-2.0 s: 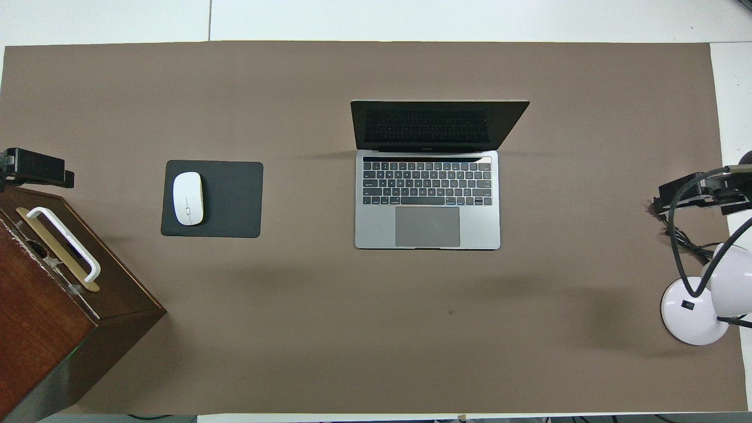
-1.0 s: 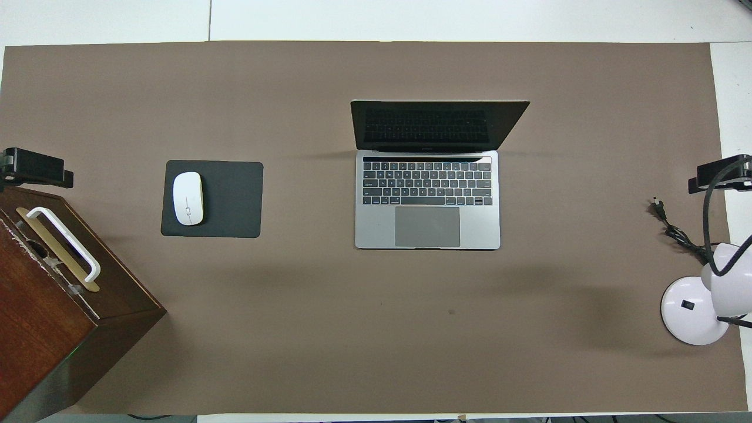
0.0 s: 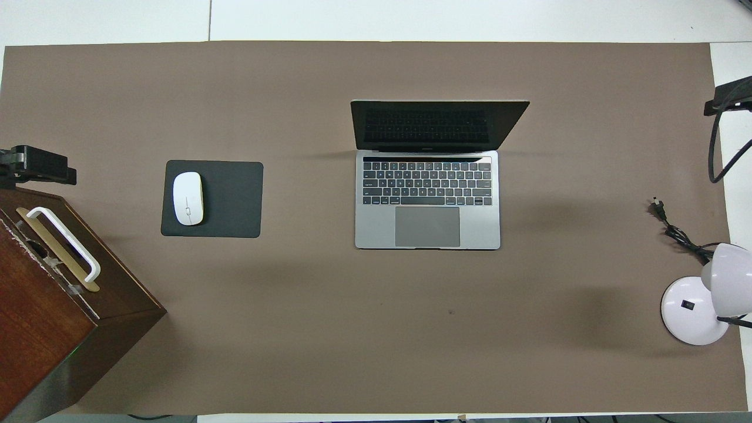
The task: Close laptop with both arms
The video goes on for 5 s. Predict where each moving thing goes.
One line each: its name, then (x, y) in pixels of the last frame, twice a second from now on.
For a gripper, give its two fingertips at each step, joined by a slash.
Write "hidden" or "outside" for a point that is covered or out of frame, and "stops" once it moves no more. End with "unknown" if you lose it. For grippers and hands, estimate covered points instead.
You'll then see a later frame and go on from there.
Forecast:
robot's left gripper: (68, 176)/(8, 181) (49, 167)/(48, 168) (114, 163)/(113, 163) (200, 181)/(199, 181) (272, 215)/(271, 214) (324, 224)/(323, 223) (352, 222)/(351, 222) (358, 220)/(357, 220) (364, 224)/(363, 224) stops
robot's right gripper: outside/(710, 108) (751, 69)/(701, 62) (662, 24)/(659, 24) (603, 17)/(602, 17) (562, 29)/(562, 29) (497, 48)/(497, 48) (467, 61)/(466, 61) (450, 82)/(449, 82) (452, 82)/(452, 82) (450, 86)/(450, 86) (442, 125)/(441, 125)

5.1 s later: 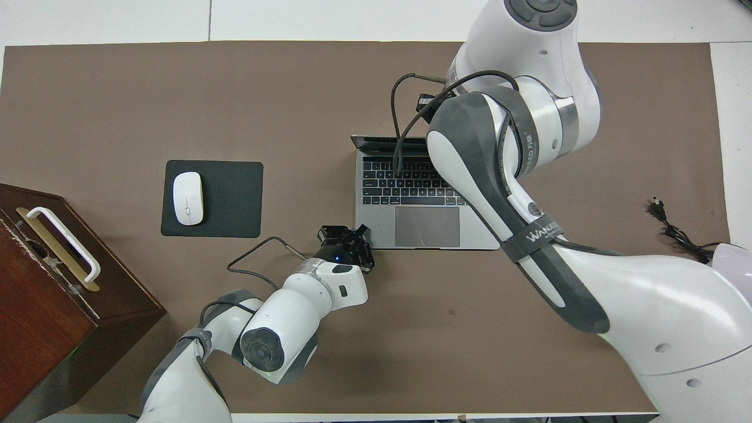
robot's left gripper: (364, 226)/(363, 226) (363, 227)/(363, 226) (362, 227)/(362, 227) (362, 227)/(362, 227) (362, 227)/(362, 227) (362, 227)/(362, 227) (362, 228)/(361, 227) (362, 228)/(361, 228) (362, 228)/(361, 227) (361, 228)/(360, 228) (340, 243)/(340, 242)
robot's right gripper: (442, 131)/(442, 130) (451, 168)/(451, 167) (447, 186)/(446, 186) (446, 196)/(446, 196) (444, 202)/(444, 202) (440, 206)/(440, 206) (440, 207)/(440, 207) (440, 206)/(440, 206) (446, 197)/(446, 196) (514, 163)/(501, 157) (625, 152)/(583, 142)

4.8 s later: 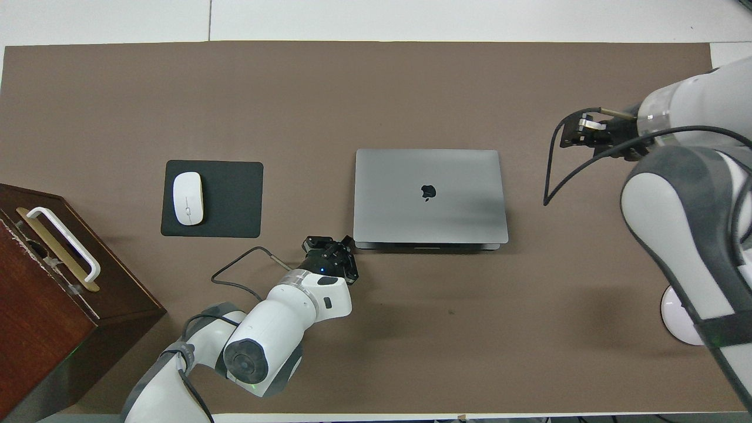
robot's left gripper: (348, 237)/(348, 237) (307, 254)/(307, 253) (248, 264)/(247, 264) (189, 258)/(173, 250) (116, 240)/(59, 229) (57, 202)/outside (56, 191)/outside (61, 189)/outside (60, 184)/outside (58, 179)/outside (55, 178)/outside
robot's right gripper: (592, 150)/(563, 142) (668, 165)/(609, 153) (691, 179)/(626, 167) (711, 167)/(643, 163) outside/(694, 143) outside/(703, 142) outside/(706, 143) outside/(691, 152) (737, 173)/(673, 175) (736, 174)/(672, 176) (731, 175)/(668, 177)

